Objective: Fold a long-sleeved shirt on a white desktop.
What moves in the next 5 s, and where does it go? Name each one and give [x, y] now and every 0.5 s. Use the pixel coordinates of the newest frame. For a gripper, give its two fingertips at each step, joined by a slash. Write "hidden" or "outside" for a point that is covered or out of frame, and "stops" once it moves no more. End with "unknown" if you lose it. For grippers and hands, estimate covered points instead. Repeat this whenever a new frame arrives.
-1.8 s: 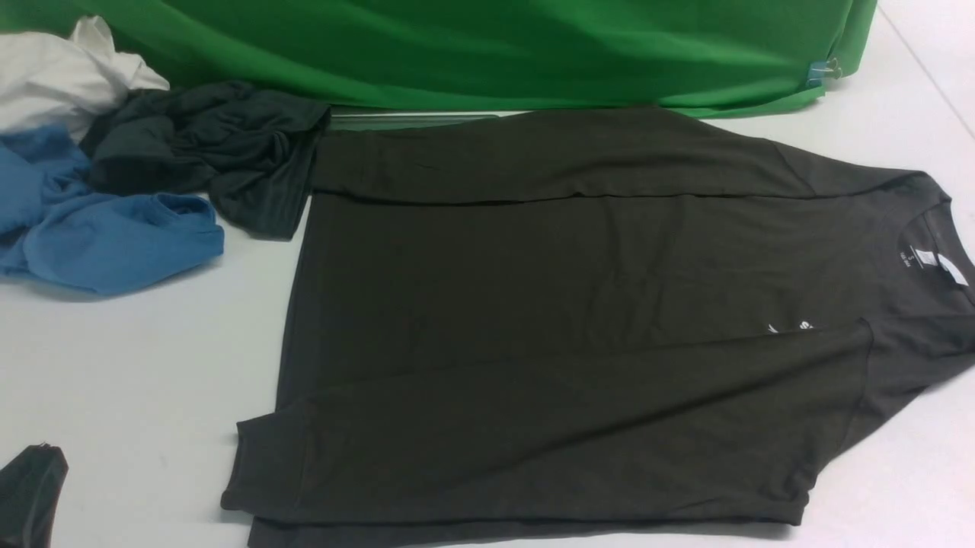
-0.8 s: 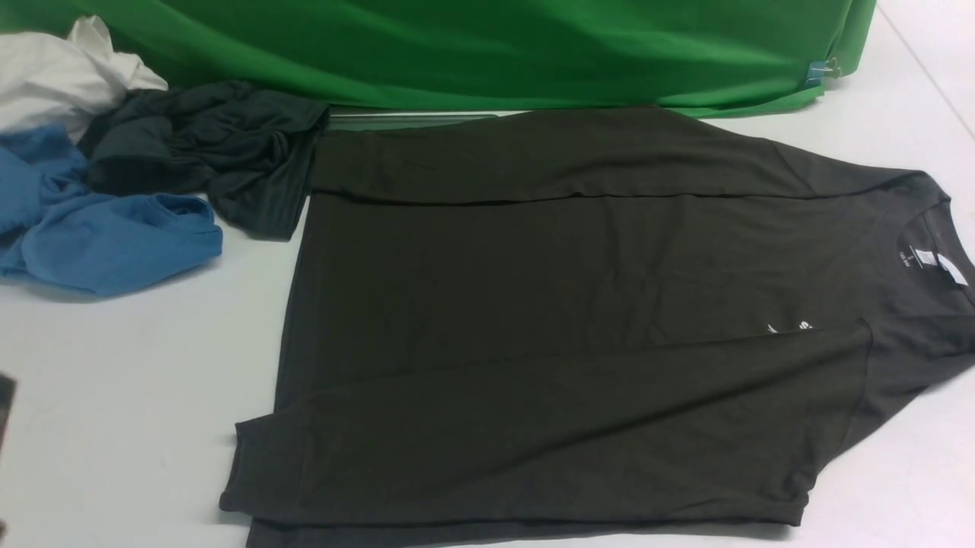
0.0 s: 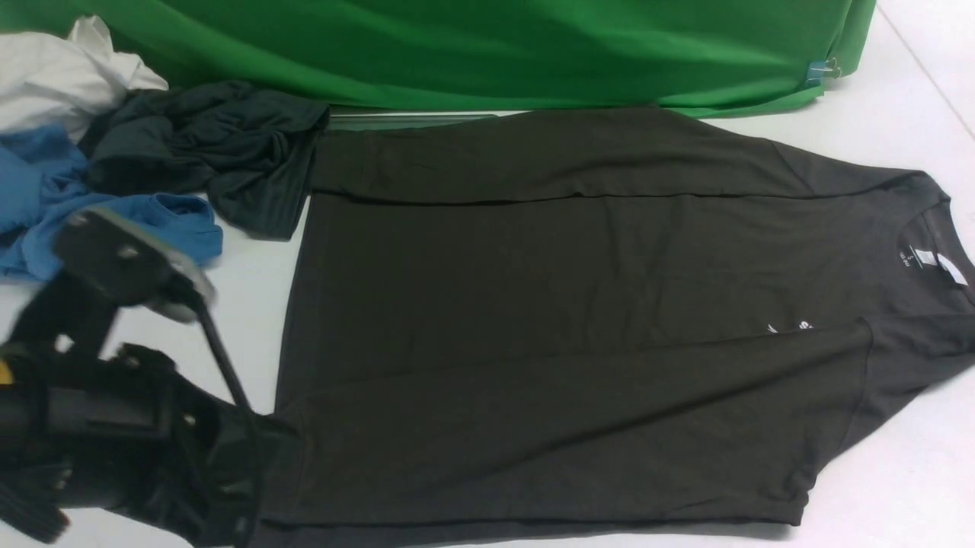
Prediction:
robot's left gripper: [278, 442]/[280, 444] [272, 408]/[274, 410] [262, 445]/[271, 453] [227, 392]/[268, 412] [249, 414]/[279, 431] [243, 420]/[273, 438] [246, 433]/[261, 442] [255, 383]/[258, 385] [283, 234]/[286, 236] [265, 286]/[268, 288] [257, 296]/[260, 298]
robot's right gripper: outside outside [942, 402]/[955, 384] [954, 394]/[969, 373] [947, 386]/[963, 364] [938, 369]/[955, 347] [937, 368]/[955, 345] [934, 362]/[952, 339] [879, 305]/[899, 286] [743, 318]/[760, 293] [669, 352]/[682, 315]

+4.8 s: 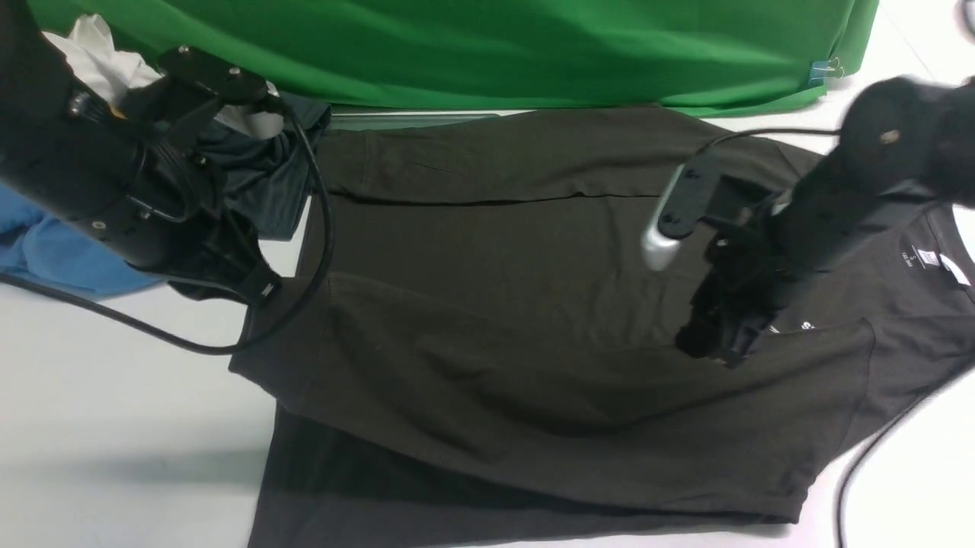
robot's left gripper: [263, 288]/[266, 290] [259, 287]/[262, 289] [260, 282]/[263, 284] [264, 251]/[267, 254] [283, 253]/[286, 255] [293, 257]/[297, 261] [274, 241]/[315, 265] [284, 217]/[286, 218] [287, 215]/[289, 216] [283, 232]/[285, 233] [290, 233]/[293, 235]
robot's right gripper: [685, 347]/[702, 310] [658, 368]/[667, 336] [655, 364]/[657, 358] [683, 312]/[684, 309] [695, 274]/[697, 271] [678, 269]/[699, 250] [711, 420]/[761, 386] [724, 481]/[775, 446] [775, 498]/[780, 495] [782, 538]/[852, 498] [805, 322]/[846, 313]

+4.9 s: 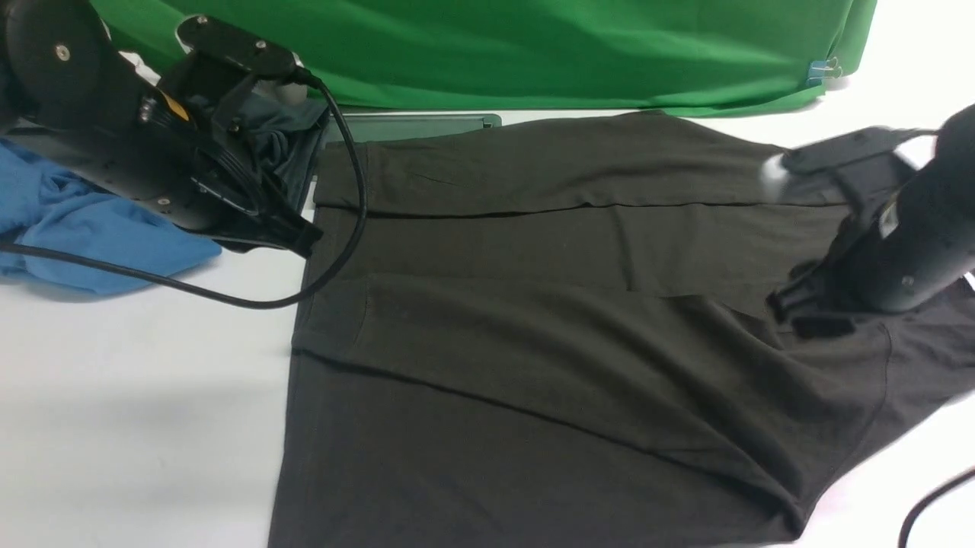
robot's left gripper: [285, 233]/[287, 235] [294, 233]/[296, 234] [296, 229]/[299, 231] [301, 229]/[303, 230] [301, 229]/[303, 230] [301, 229]/[303, 230] [351, 204]/[354, 209] [353, 180]/[357, 219] [356, 197]/[356, 213] [349, 185]/[349, 188] [348, 220]/[349, 223]
robot's right gripper: [794, 333]/[847, 318] [848, 340]/[904, 329] [850, 347]/[891, 344] [873, 340]/[877, 339] [901, 328]/[905, 327] [893, 325]/[948, 324] [812, 232]/[844, 199] [810, 221]/[841, 176] [809, 218]/[840, 173] [808, 227]/[838, 181] [803, 258]/[832, 214]

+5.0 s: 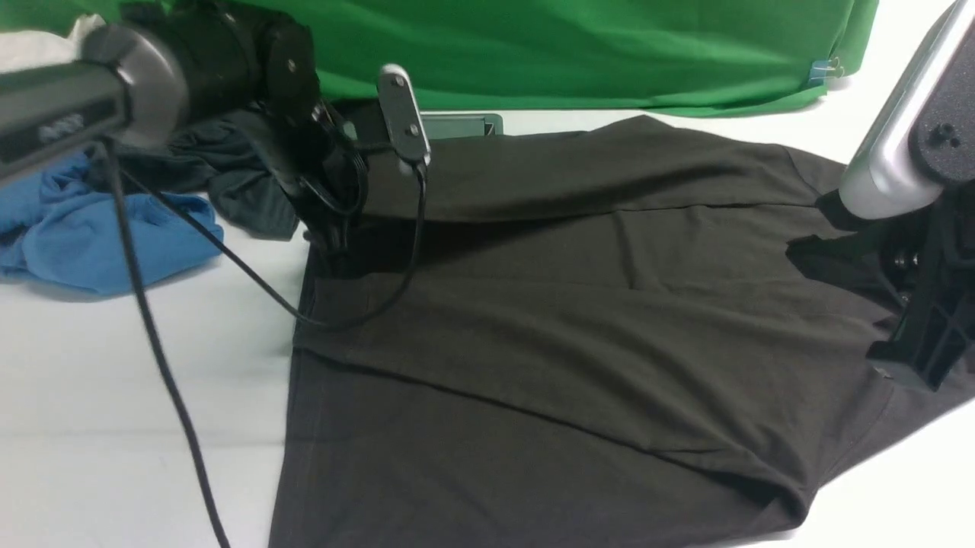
robot's left gripper: [348, 220]/[349, 223] [339, 211]/[340, 214] [340, 349]/[341, 352] [312, 340]/[339, 397] [332, 264]/[336, 267] [344, 289]/[346, 291] stops
robot's right gripper: [803, 258]/[832, 214] [767, 268]/[796, 230] [763, 270]/[793, 233] [778, 250]/[845, 219] [712, 263]/[757, 255] [686, 248]/[702, 217] [676, 274]/[689, 244] [668, 272]/[677, 244] [672, 253]/[672, 251] [676, 258]/[677, 254] [657, 285]/[661, 257]

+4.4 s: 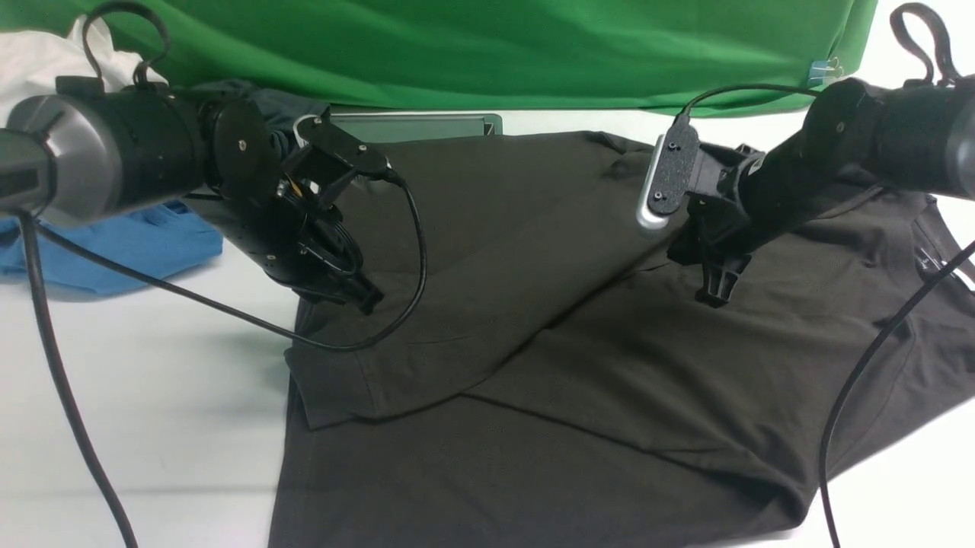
robot's left gripper: [343, 291]/[344, 292] [343, 289]/[345, 291] [345, 286]/[346, 287] [345, 285]/[347, 286] [344, 289]/[346, 290] [343, 290]/[344, 291] [340, 297]/[341, 298] [348, 287]/[350, 289] [412, 292]/[413, 294] [360, 413]/[361, 416] [332, 500]/outside
robot's right gripper: [676, 259]/[677, 256] [658, 288]/[662, 261] [659, 273]/[661, 244] [638, 269]/[639, 248] [639, 255]/[639, 252] [645, 272]/[646, 269] [691, 277]/[694, 253] [781, 146]/[816, 139] [757, 176]/[765, 176] [813, 110]/[823, 109] [863, 44]/[876, 41]

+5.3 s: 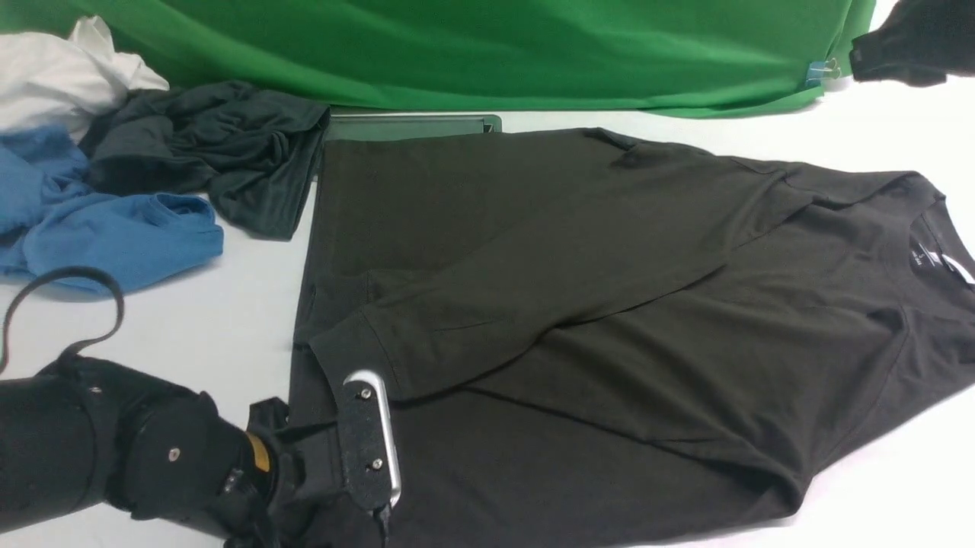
dark gray long-sleeved shirt: [597, 338] [600, 346] [603, 354] [606, 363] [609, 371] [604, 348] [586, 306] [577, 278] [584, 260] stops
robot's left gripper: [318, 514]/outside [285, 546]/outside [276, 545]/outside [275, 546]/outside [267, 536]/[269, 541] [282, 391]/[284, 396] [286, 309]/[289, 313] [275, 237]/[278, 240] [308, 197]/[311, 199] [279, 159]/[302, 177] [299, 165]/[301, 166]
robot's right gripper: [856, 66]/[870, 64] [912, 160]/[931, 159] [933, 389]/outside [881, 395]/[948, 422] [941, 424]/[948, 426] [962, 347]/[969, 349] [909, 274]/[914, 276] [881, 213]/[886, 214] [839, 170]/[861, 177] [824, 149]/[835, 149] [655, 240]/[657, 240]

